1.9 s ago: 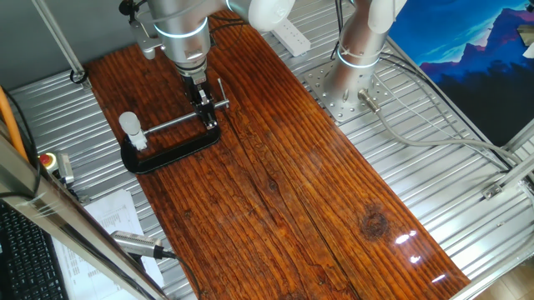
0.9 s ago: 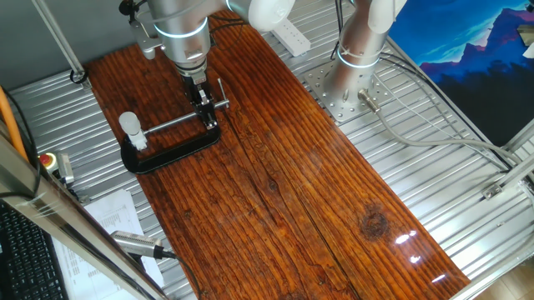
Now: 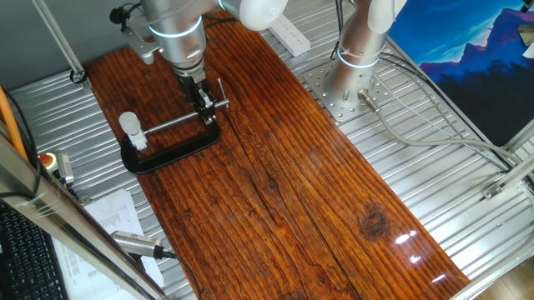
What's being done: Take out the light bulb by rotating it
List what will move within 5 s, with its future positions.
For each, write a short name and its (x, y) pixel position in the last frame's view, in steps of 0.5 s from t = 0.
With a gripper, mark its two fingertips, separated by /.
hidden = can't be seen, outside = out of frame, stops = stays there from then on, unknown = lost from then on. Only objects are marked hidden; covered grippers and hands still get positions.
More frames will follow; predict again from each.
gripper: (209, 121)/(197, 108) (203, 116)/(201, 114) (192, 114)/(192, 114) (173, 112)/(173, 112) (167, 110)/(167, 110) (167, 110)/(167, 110) (167, 110)/(167, 110) (167, 110)/(167, 110) (166, 111)/(166, 111) (150, 110)/(150, 110) (125, 112)/(125, 112)

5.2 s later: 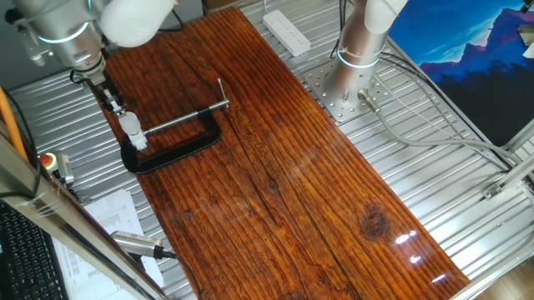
gripper: (123, 114)/(123, 114) (126, 114)/(125, 113) (126, 118)/(122, 113) (128, 122)/(120, 112) (132, 126)/(123, 112) (134, 127)/(126, 113) (135, 126)/(127, 112) (133, 124)/(127, 114) stops

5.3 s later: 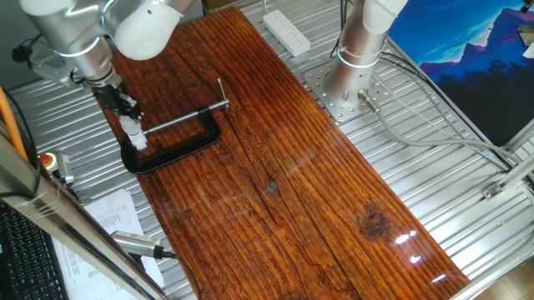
gripper: (137, 120)/(124, 115) (137, 119)/(123, 116) (137, 117)/(122, 118) (137, 117)/(122, 120) (134, 117)/(118, 121) (138, 116)/(110, 120) (135, 118)/(111, 115) (132, 122)/(116, 113) (132, 127)/(118, 113) (131, 128)/(123, 115) (131, 128)/(125, 114)

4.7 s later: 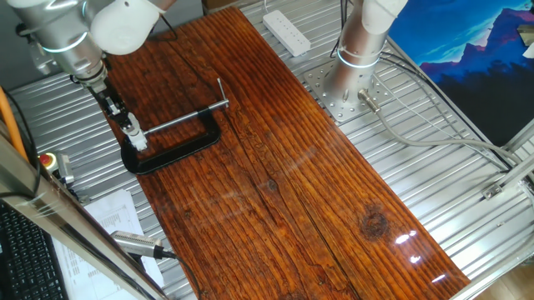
gripper: (131, 129)/(124, 115) (132, 128)/(125, 114) (132, 126)/(127, 116) (133, 126)/(126, 116) (134, 125)/(125, 117) (136, 123)/(124, 117) (136, 122)/(122, 119) stops

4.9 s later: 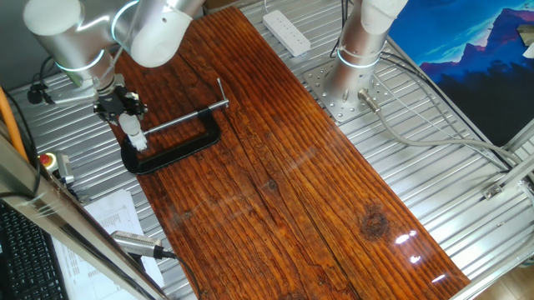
gripper: (137, 118)/(121, 122) (137, 115)/(111, 117) (137, 117)/(109, 111) (132, 121)/(114, 109) (134, 125)/(120, 109) (135, 128)/(125, 113) stops

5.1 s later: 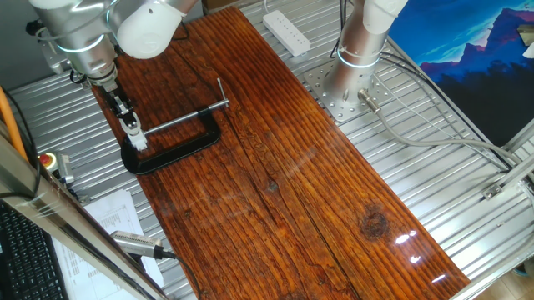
gripper: (133, 125)/(126, 115) (132, 125)/(126, 115) (133, 125)/(125, 115) (134, 124)/(124, 116) (134, 123)/(123, 117) (136, 122)/(122, 118) (136, 121)/(122, 120) (137, 120)/(121, 122) stops

